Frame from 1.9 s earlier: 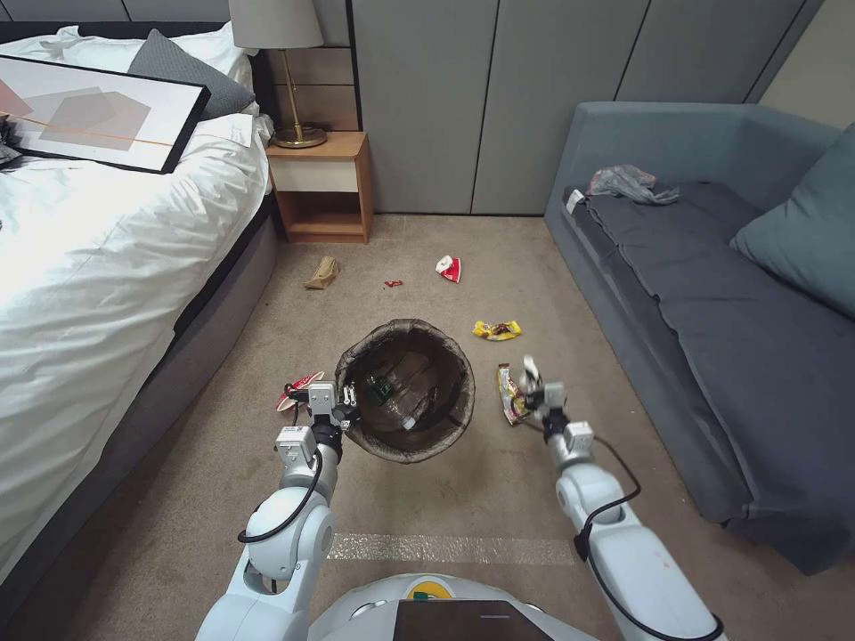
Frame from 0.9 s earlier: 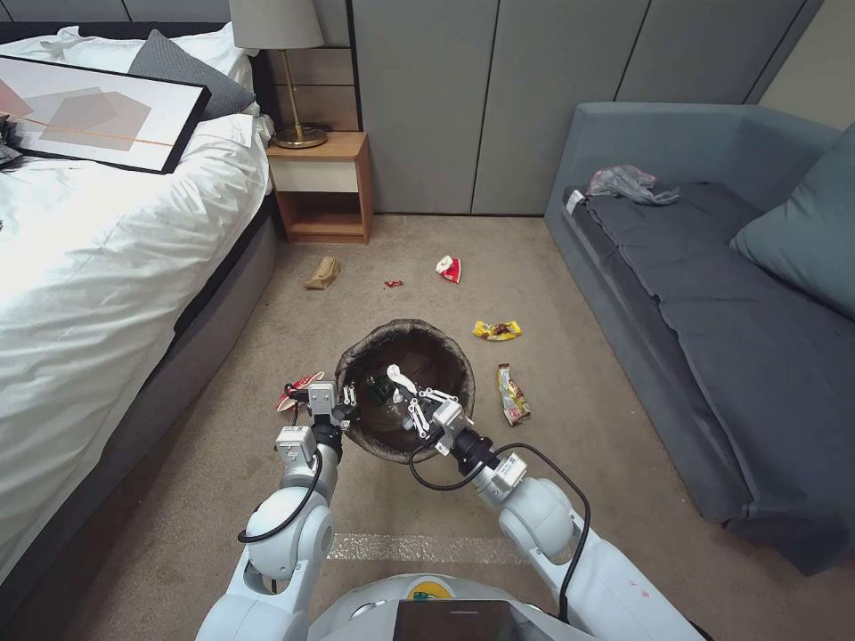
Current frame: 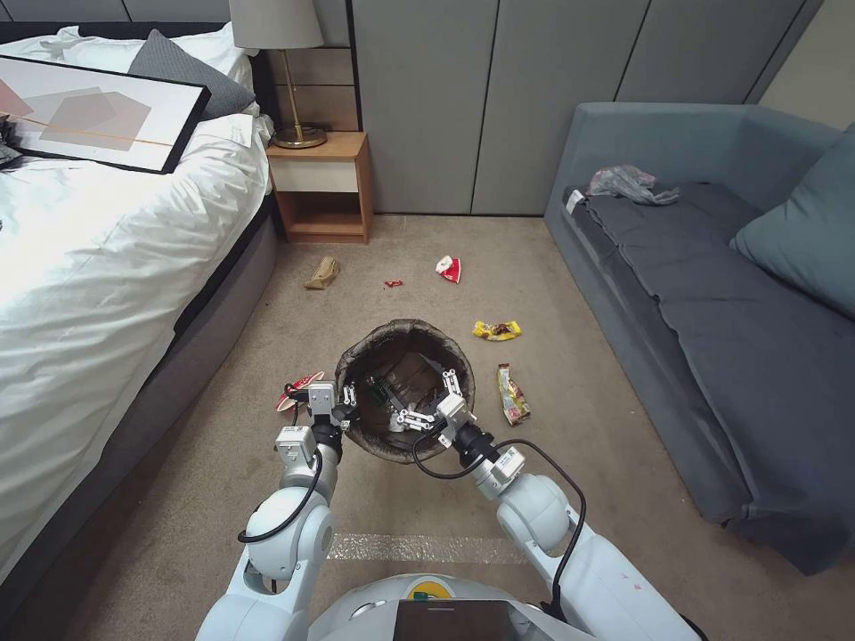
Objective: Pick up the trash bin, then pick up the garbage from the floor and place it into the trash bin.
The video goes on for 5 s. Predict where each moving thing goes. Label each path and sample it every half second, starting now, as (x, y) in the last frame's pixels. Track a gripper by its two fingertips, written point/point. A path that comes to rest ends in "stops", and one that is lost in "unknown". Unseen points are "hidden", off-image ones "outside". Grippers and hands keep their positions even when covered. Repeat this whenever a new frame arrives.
long multicolored snack wrapper: (512, 395) (512, 395) (512, 395) (512, 395) (516, 413) (522, 435) (528, 456) stops
yellow snack bag: (497, 330) (497, 330) (497, 330) (497, 330) (500, 342) (504, 357) (508, 372) stops
crushed red and white paper cup: (449, 268) (449, 268) (449, 268) (449, 268) (450, 276) (452, 285) (454, 295) stops
robot's right gripper: (420, 357)/(384, 388) (437, 338)/(391, 373) (537, 307)/(479, 321) (588, 287)/(524, 294) (585, 321)/(526, 324) (577, 331)/(521, 333) (577, 328)/(519, 332) (565, 324)/(511, 328) (544, 353)/(499, 354) (533, 422)/(494, 423) (544, 446)/(505, 447)

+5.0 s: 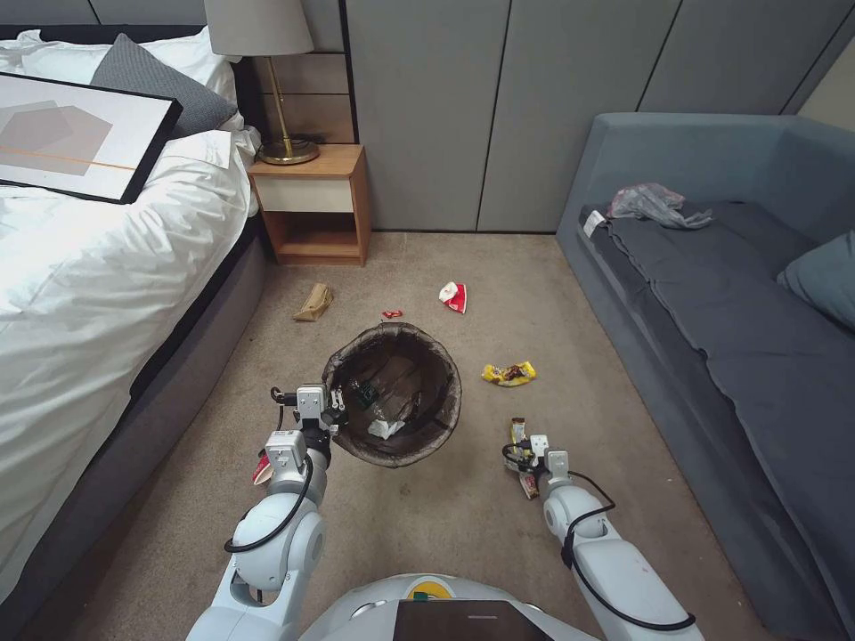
dark round trash bin: (391, 394) (393, 395) (394, 396) (395, 397) (405, 402) (414, 404) (422, 406) (419, 405) (415, 402) (405, 400) (395, 398)
crumpled white tissue: (386, 429) (387, 430) (387, 430) (387, 431) (396, 436) (403, 438) (410, 441) (407, 439) (407, 438) (400, 436) (392, 433)
long multicolored snack wrapper: (526, 459) (529, 453) (531, 446) (533, 439) (477, 334) (440, 338) (407, 370) (415, 379) (412, 415) (401, 415) (391, 414)
robot's left gripper: (339, 371)/(341, 371) (340, 371)/(342, 371) (342, 372)/(344, 372) (343, 373)/(345, 372) (355, 379)/(357, 379) (368, 383)/(369, 383) (370, 380)/(372, 380) (367, 378)/(369, 378) (364, 377)/(365, 377) (350, 377)/(352, 377) (343, 375)/(344, 375)
robot's right gripper: (544, 446)/(505, 447) (536, 450)/(517, 451) (527, 448)/(527, 448) (531, 433)/(531, 433) (487, 306)/(486, 306) (408, 345)/(408, 345) (404, 362)/(402, 364) (418, 357)/(391, 380) (434, 349)/(387, 388) (557, 302)/(492, 315) (607, 339)/(542, 341)

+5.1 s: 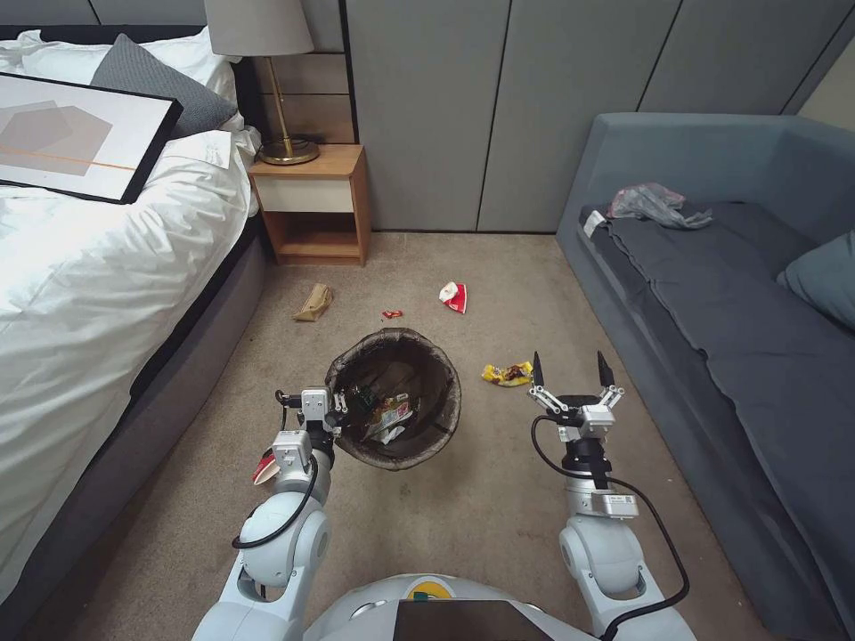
yellow snack bag: (509, 374) (510, 381) (510, 389) (517, 414) (524, 440) (530, 466) stops
crushed red and white paper cup: (454, 296) (454, 302) (454, 307) (456, 322) (459, 337) (461, 353) stops
robot's right gripper: (605, 342)/(541, 344) (597, 354)/(537, 354) (591, 353)/(533, 356) (591, 350)/(532, 353) (589, 328)/(528, 332) (585, 345)/(531, 346) (577, 387)/(528, 384) (570, 443)/(526, 443) (556, 471)/(514, 471) (561, 480)/(519, 475) (560, 470)/(519, 465)

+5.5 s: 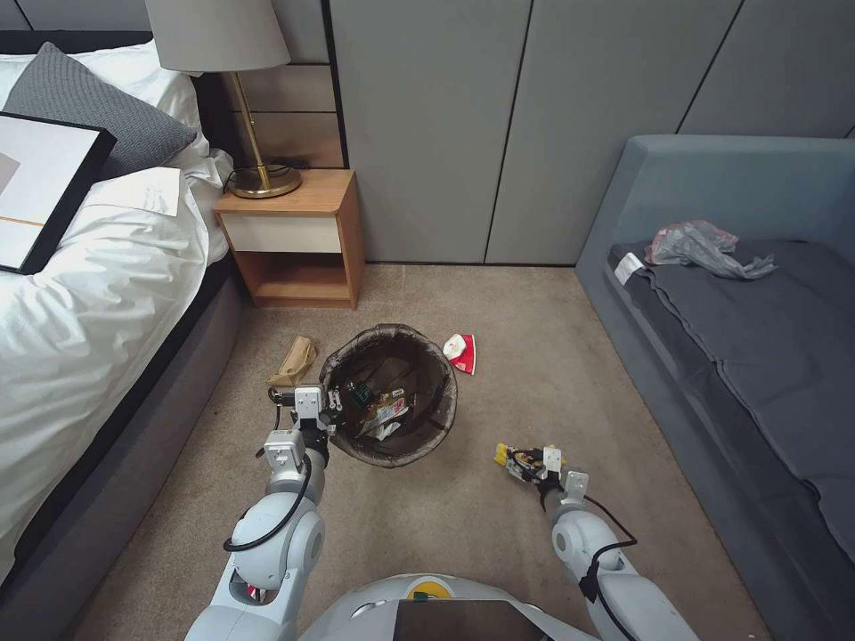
dark round trash bin: (389, 395) (390, 395) (390, 394) (389, 393) (389, 393) (388, 393) (387, 394) (388, 395) (389, 395) (391, 397) (405, 407)
crumpled white tissue: (385, 430) (386, 430) (386, 429) (385, 428) (386, 427) (385, 427) (385, 429) (385, 430) (386, 430) (387, 432) (398, 442)
long multicolored snack wrapper: (385, 410) (386, 410) (386, 409) (385, 408) (385, 407) (384, 408) (384, 409) (384, 410) (385, 410) (387, 412) (399, 423)
yellow snack bag: (528, 459) (528, 458) (529, 461) (530, 465) (529, 459) (530, 457) (530, 456) (529, 455) (527, 454) (527, 420) (474, 342)
robot's left gripper: (337, 372)/(338, 371) (335, 372)/(337, 372) (336, 371)/(337, 371) (335, 369)/(336, 369) (336, 369)/(338, 369) (335, 370)/(336, 370) (336, 373)/(338, 373) (337, 372)/(338, 372) (336, 372)/(337, 371) (338, 374)/(340, 373) (357, 384)/(358, 384)
robot's right gripper: (557, 461)/(516, 457) (549, 459)/(510, 454) (555, 426)/(521, 448) (547, 438)/(521, 470) (535, 430)/(509, 464) (543, 455)/(518, 488) (544, 449)/(518, 478) (534, 450)/(522, 463) (526, 455)/(526, 455) (528, 421)/(527, 421) (471, 330)/(470, 330)

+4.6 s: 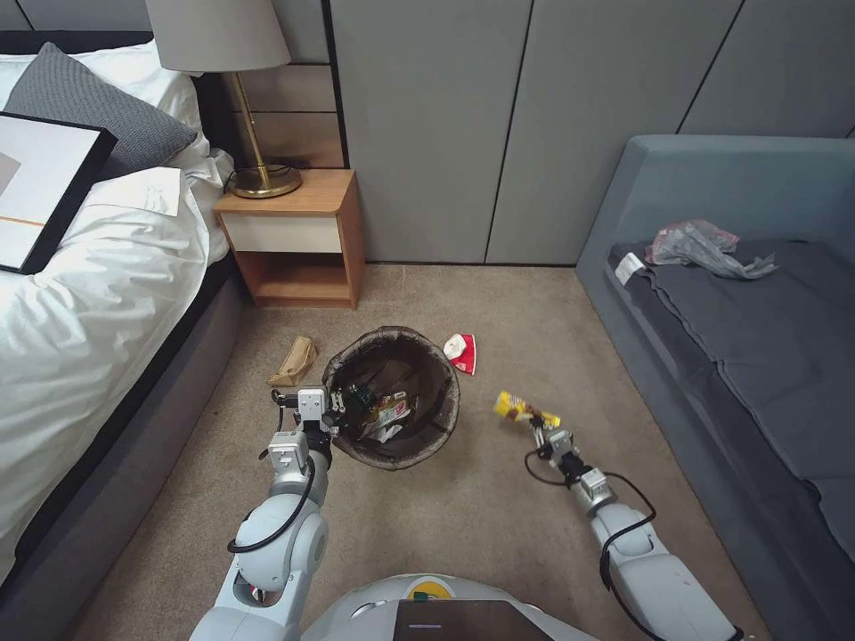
dark round trash bin: (391, 398) (407, 408) (417, 411) (417, 409) (416, 409) (417, 412) (413, 413) (392, 408) (382, 403) stops
long multicolored snack wrapper: (387, 413) (402, 424) (413, 427) (413, 425) (412, 425) (414, 426) (410, 427) (388, 421) (379, 416) stops
yellow snack bag: (528, 411) (452, 352) (369, 393) (383, 396) (395, 397) (407, 451) (404, 451) (386, 444) (378, 439) stops
crushed red and white paper cup: (461, 353) (461, 353) (461, 353) (461, 353) (461, 353) (461, 353) (461, 353) (461, 353) (461, 353) (463, 370) (467, 400)
robot's left gripper: (340, 375)/(341, 375) (360, 385)/(361, 385) (365, 386)/(367, 385) (364, 384)/(366, 383) (364, 384)/(365, 384) (364, 386)/(366, 386) (361, 388)/(362, 388) (337, 384)/(339, 384) (330, 380)/(331, 380) stops
robot's right gripper: (525, 392)/(525, 392) (443, 338)/(443, 339) (380, 399)/(379, 399) (392, 402)/(392, 402) (409, 390)/(390, 406) (423, 385)/(384, 421) (438, 358)/(391, 397) (564, 334)/(499, 351) (577, 371)/(519, 377) (579, 365)/(522, 371) (578, 363)/(520, 368)

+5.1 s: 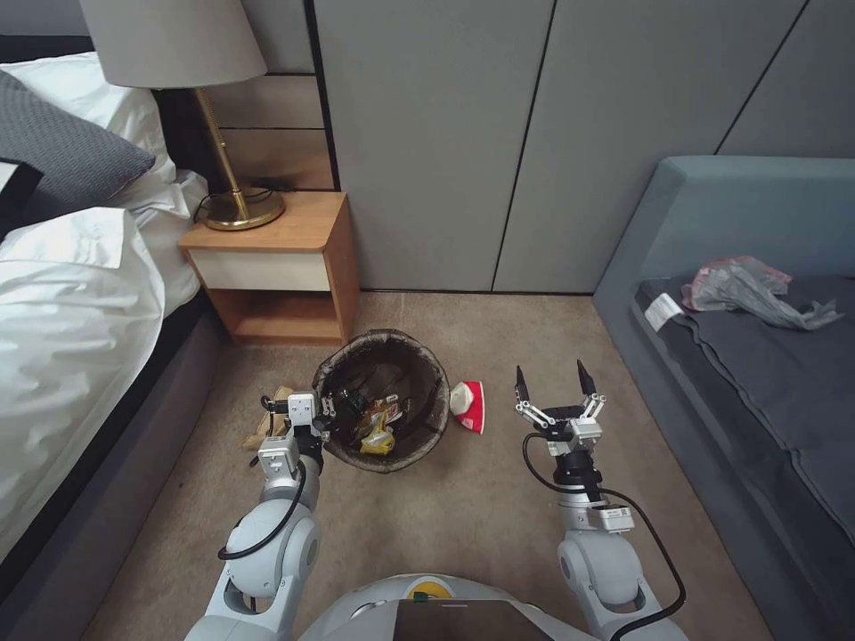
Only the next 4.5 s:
crushed red and white paper cup: (468, 406) (471, 436) (473, 455) (473, 455) (473, 455) (475, 455) (477, 454) (482, 448) (488, 438) (488, 333)
robot's right gripper: (578, 362)/(521, 368) (576, 358)/(518, 365) (567, 350)/(511, 356) (531, 408)/(488, 410) (505, 439)/(469, 445) (480, 433)/(445, 438) (487, 447)/(466, 449) (482, 444)/(479, 444) (487, 427)/(487, 427) (493, 373)/(493, 373)

